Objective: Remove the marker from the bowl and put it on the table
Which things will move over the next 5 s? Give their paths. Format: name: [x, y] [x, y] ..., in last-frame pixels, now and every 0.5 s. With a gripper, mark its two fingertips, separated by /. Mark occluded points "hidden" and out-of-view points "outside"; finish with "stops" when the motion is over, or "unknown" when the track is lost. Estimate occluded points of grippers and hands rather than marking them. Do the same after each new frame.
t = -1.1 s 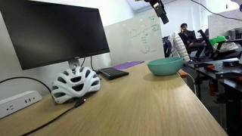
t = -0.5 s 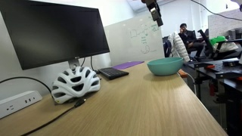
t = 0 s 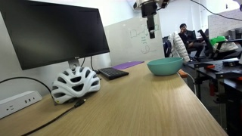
blue and white marker: hidden hidden hidden hidden hidden hidden [160, 60] [158, 54] [156, 61] [153, 84] [151, 93]
gripper: [152, 38]/[153, 38] [159, 55]/[164, 58] [159, 59]/[165, 62] [161, 62]/[168, 63] [162, 66]/[169, 68] [160, 72]/[162, 74] [157, 67]/[158, 68] [156, 55]/[157, 55] [154, 62]/[155, 62] [149, 89]/[150, 92] [144, 94]/[147, 100]

